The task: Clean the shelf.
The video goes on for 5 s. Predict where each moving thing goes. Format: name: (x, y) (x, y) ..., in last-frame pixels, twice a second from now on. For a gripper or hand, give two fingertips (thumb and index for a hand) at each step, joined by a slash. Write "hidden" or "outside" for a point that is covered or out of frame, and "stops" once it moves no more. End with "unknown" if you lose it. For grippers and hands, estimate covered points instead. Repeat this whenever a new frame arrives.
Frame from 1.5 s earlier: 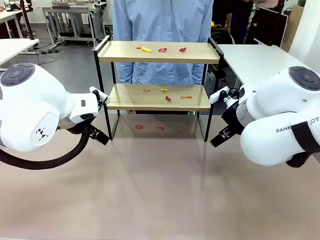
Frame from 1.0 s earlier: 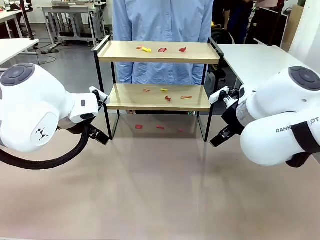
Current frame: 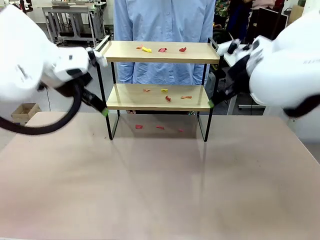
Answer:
robot's left gripper: (106, 116)/(90, 105) (78, 102)/(78, 92) (58, 104)/(67, 91) (57, 103)/(65, 90) (60, 87)/(66, 78) (58, 91)/(65, 79) (61, 94)/(68, 82) stops
robot's right gripper: (227, 99)/(209, 108) (253, 84)/(243, 93) (264, 93)/(263, 105) (262, 90)/(260, 102) (260, 79)/(261, 86) (261, 85)/(266, 95) (263, 83)/(268, 93) stops

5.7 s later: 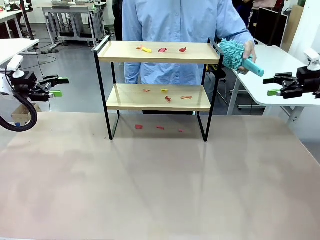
turquoise microfiber duster: (238, 57) (234, 56) (232, 55) (230, 55) (230, 55) (230, 55) (231, 55) (231, 55) (231, 56) (232, 58) (233, 60)
hand on the left: outside (138, 110)/(134, 112) (134, 109)/(131, 111) (131, 107)/(127, 110) outside outside outside outside (131, 107)/(127, 110) stops
hand on the right: (245, 58)/(254, 63) (238, 58)/(249, 64) (237, 57)/(247, 63) (236, 56)/(245, 62) (236, 56)/(245, 62) (236, 56)/(245, 62) (237, 57)/(245, 62) (237, 57)/(245, 63) (238, 57)/(246, 63) (238, 63)/(244, 69) (239, 68)/(242, 75)
robot's right gripper: (264, 82)/(268, 92) (264, 82)/(268, 92) (284, 63)/(286, 71) (294, 42)/(285, 45) (272, 46)/(259, 48) (277, 45)/(264, 48) (264, 46)/(244, 49) (255, 60)/(234, 61) (246, 73)/(235, 73) (244, 73)/(241, 73) (249, 73)/(246, 73)

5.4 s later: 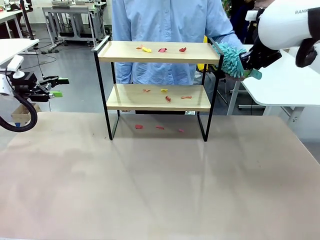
turquoise microfiber duster: (234, 62) (235, 62) (235, 62) (261, 82) (268, 104) (250, 128) (238, 144) (237, 145) (237, 145) (237, 145) (230, 140)
hand on the left: (130, 109)/(127, 111) (130, 109)/(127, 111) (130, 109)/(127, 111) (131, 109)/(127, 111) (131, 109)/(128, 111) (132, 109)/(129, 111) (132, 108)/(129, 111) (146, 78)/(141, 82) (167, 36)/(161, 39) (169, 38)/(165, 39) (169, 38)/(165, 39)
robot's right gripper: (250, 74)/(247, 75) (250, 75)/(246, 75) (250, 75)/(246, 75) (278, 80)/(275, 81) outside (306, 111)/(307, 113) (290, 121)/(292, 124) stops

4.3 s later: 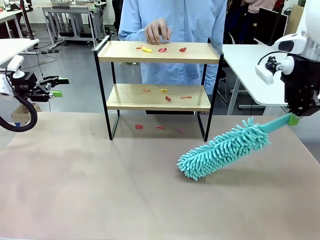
turquoise microfiber duster: (237, 145) (237, 145) (220, 131) (165, 79) (158, 66) (151, 53) (129, 41) (113, 14) (112, 20) (112, 26) (110, 37)
hand on the left: (169, 38)/(165, 40) (169, 37)/(165, 38) (170, 38)/(166, 40) (169, 40)/(166, 43) (169, 36)/(165, 40) (169, 33)/(165, 37) (169, 37)/(166, 38) (157, 69)/(152, 72) outside outside outside
robot's right gripper: (290, 121)/(292, 124) (290, 121)/(292, 124) (277, 110)/(279, 112) (228, 80)/(228, 82) (199, 61)/(197, 63) (205, 63)/(203, 65) (179, 55)/(176, 56) (134, 30)/(129, 30) (121, 35)/(116, 34) (116, 37)/(111, 36) (112, 47)/(107, 46)

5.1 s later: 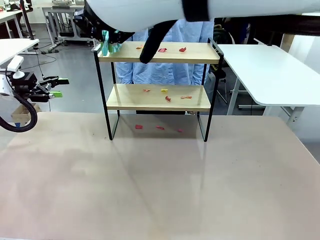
turquoise microfiber duster: (110, 40) (107, 44) (107, 50) (130, 47) (177, 48) (213, 50) (214, 47) (189, 32) (213, 110) (229, 151) (241, 167)
orange paper scrap: (139, 48) hidden hidden hidden hidden hidden (199, 104) stops
yellow paper scrap: (146, 49) (146, 49) hidden (146, 49) hidden hidden hidden (218, 58) stops
red paper scrap: (162, 50) (162, 50) (162, 50) hidden hidden (202, 121) stops
red paper scrap: (182, 49) (182, 49) (182, 49) (182, 49) (198, 72) (235, 128) stops
robot's right gripper: (111, 48)/(106, 47) (105, 54)/(101, 53) (105, 62)/(101, 60) (126, 59)/(122, 57) (191, 68)/(187, 67) (222, 68)/(217, 67) (222, 64)/(217, 63) (216, 50)/(212, 48) (254, 127)/(252, 128) (299, 167)/(299, 169) (303, 172)/(304, 174)

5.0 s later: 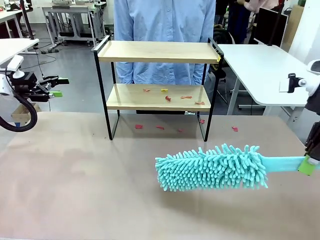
turquoise microfiber duster: (241, 167) (241, 167) (241, 167) (241, 167) (241, 167) (241, 167) (241, 167) (241, 167) (241, 167) (240, 166) (177, 134)
hand on the left: outside outside outside (165, 112)/(163, 118) (166, 112)/(163, 118) (166, 112)/(163, 117) (164, 112)/(160, 117) (163, 112)/(157, 116) (162, 113)/(155, 116) (163, 115)/(157, 119) outside
robot's right gripper: (303, 172)/(304, 174) (303, 172)/(304, 174) (303, 172)/(304, 174) (303, 172)/(304, 174) (303, 172)/(304, 174) (303, 172)/(304, 174) (303, 172)/(304, 174) (303, 172)/(304, 174) (303, 172)/(304, 174) (302, 171)/(302, 173) (216, 149)/(213, 148)

